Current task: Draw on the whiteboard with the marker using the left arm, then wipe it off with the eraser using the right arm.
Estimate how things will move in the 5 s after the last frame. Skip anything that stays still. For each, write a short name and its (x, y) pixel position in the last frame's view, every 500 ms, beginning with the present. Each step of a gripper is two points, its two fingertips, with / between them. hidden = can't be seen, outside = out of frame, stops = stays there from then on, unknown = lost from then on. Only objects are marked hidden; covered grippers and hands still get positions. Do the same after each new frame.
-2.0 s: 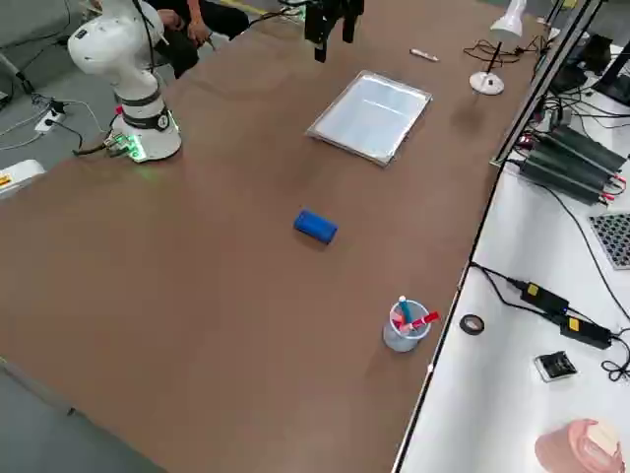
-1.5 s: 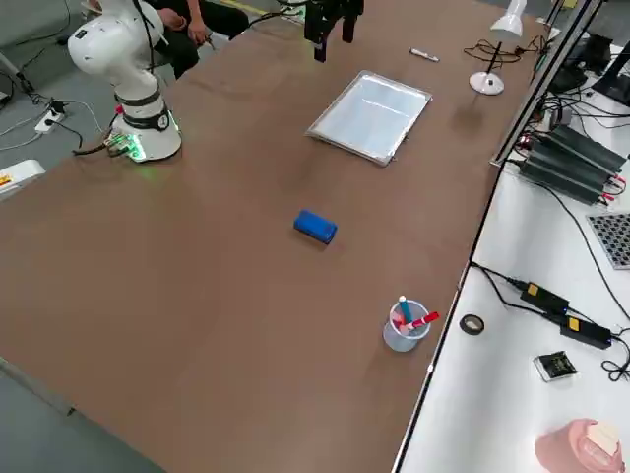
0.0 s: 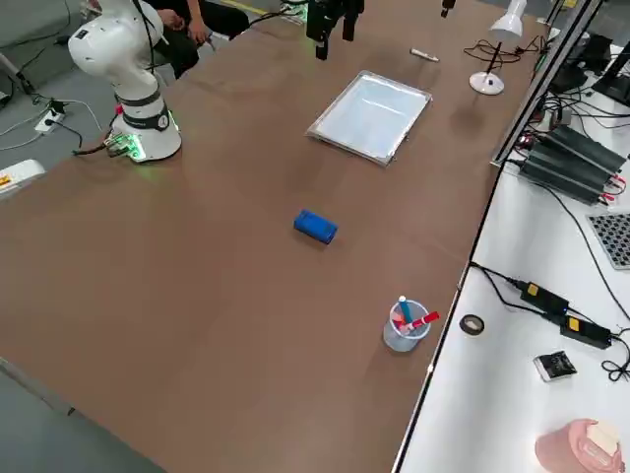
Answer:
white marker: (424, 55) (424, 55) (424, 55) (424, 55) (424, 55) (424, 55) (430, 50) (429, 46) (416, 44) (403, 56) (389, 72)
right gripper: (443, 17)/(448, 9) (434, 30)/(439, 22) (425, 43)/(430, 35) (415, 56)/(420, 48) (415, 56)/(419, 50) (415, 55)/(418, 51) (421, 50)/(424, 46) (420, 45)/(423, 41) (408, 41)/(411, 37) (397, 52)/(398, 48) (387, 66)/(386, 62)

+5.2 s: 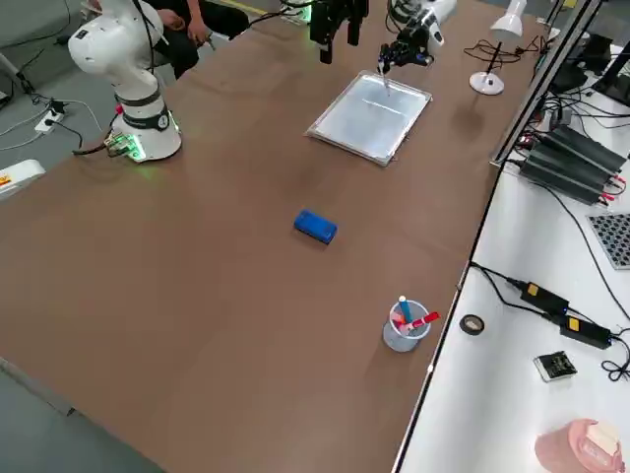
white marker: (384, 79) (379, 86) (373, 93) (366, 100) (359, 107) (357, 111) (359, 112) (361, 112) (364, 110) (367, 107) (369, 105)
right gripper: (383, 72)/(381, 68) (380, 79)/(377, 76) (376, 86)/(371, 84) (369, 93)/(364, 91) (362, 100)/(357, 98) (359, 105)/(355, 103) (361, 106)/(357, 104) (364, 106)/(359, 104) (367, 105)/(362, 103) (370, 103)/(365, 101) (372, 102)/(367, 100)

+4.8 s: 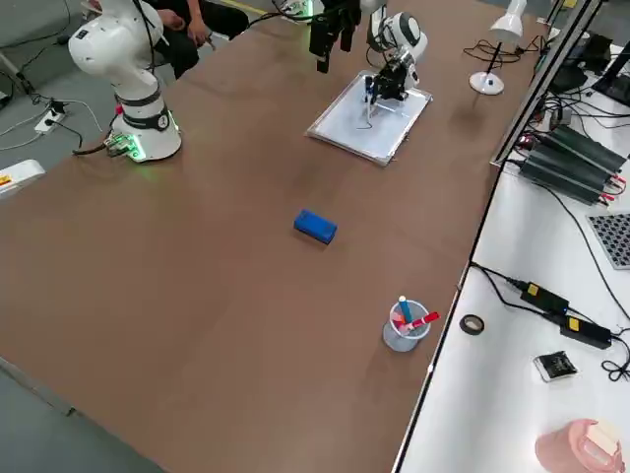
white marker: (368, 105) (371, 104) (377, 99) (390, 88) (404, 77) (419, 61) (436, 38) (440, 35) (439, 36) (437, 40) (433, 47)
left gripper: (323, 71)/(345, 50) (322, 72)/(345, 51) (321, 75)/(344, 54) (318, 82)/(339, 60) (316, 88)/(334, 65) (319, 110)/(335, 85) (330, 153)/(345, 127) (325, 182)/(337, 157) (316, 207)/(325, 184) (310, 224)/(318, 202) (311, 228)/(319, 208)
right gripper: (371, 102)/(366, 101) (374, 101)/(369, 99) (379, 95)/(375, 93) (391, 84)/(387, 81) (402, 73)/(399, 69) (414, 57)/(413, 53) (428, 36)/(431, 32) (431, 33)/(433, 29) (430, 34)/(433, 31) (428, 38)/(430, 34) (423, 45)/(426, 41)

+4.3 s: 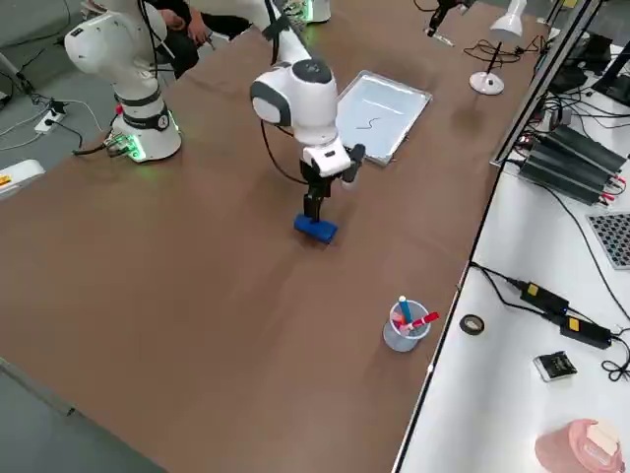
white marker: (439, 37) (434, 44) (430, 51) (425, 57) stops
blue eraser: (315, 227) (315, 227) (315, 227) (315, 227) (315, 227) (315, 227) (315, 227) (314, 228) (314, 228) (320, 221) (339, 191)
left gripper: (310, 222)/(318, 200) (311, 226)/(319, 206) (312, 231)/(319, 211) (313, 236)/(320, 217) (310, 237)/(319, 218) (308, 238)/(318, 218) (307, 238)/(318, 219) (308, 238)/(318, 221) (309, 238)/(318, 222) (316, 231)/(324, 215) (335, 200)/(343, 185)
right gripper: (429, 35)/(432, 32) (425, 42)/(428, 38) (421, 49)/(424, 45) (416, 56)/(419, 52) (416, 57)/(420, 51) (415, 58)/(420, 50) (414, 58)/(420, 49) outside outside outside outside

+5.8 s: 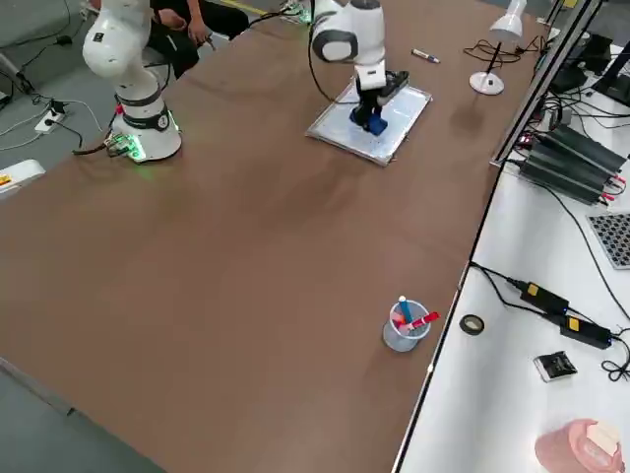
blue eraser: (368, 121) (364, 122) (359, 123) (357, 123) (358, 121) (361, 119) (364, 118) (367, 113) (370, 109) (373, 106) (375, 102)
left gripper: (364, 129)/(373, 116) (359, 129)/(368, 117) (354, 130)/(363, 118) (352, 129)/(361, 117) (353, 127)/(362, 115) (356, 124)/(365, 113) (359, 122)/(368, 111) (363, 117)/(372, 106) (366, 112)/(375, 102) (368, 109)/(378, 99) (371, 105)/(380, 96)

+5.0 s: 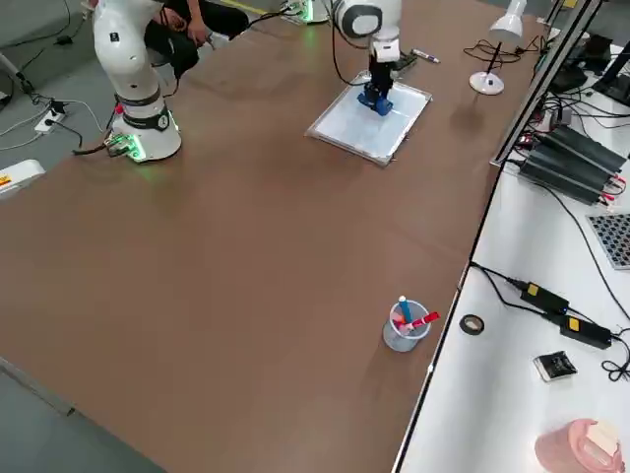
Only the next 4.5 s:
blue eraser: (375, 102) (371, 111) (367, 120) (362, 129) (364, 124) (366, 119) (367, 113) (370, 105) (374, 96) (377, 87)
left gripper: (371, 105)/(380, 96) (367, 114)/(375, 104) (362, 123)/(371, 113) (357, 132)/(366, 121) (359, 127)/(368, 117) (361, 122)/(369, 112) (362, 116)/(371, 106) (366, 108)/(374, 98) (370, 99)/(378, 89) (374, 90)/(382, 81)

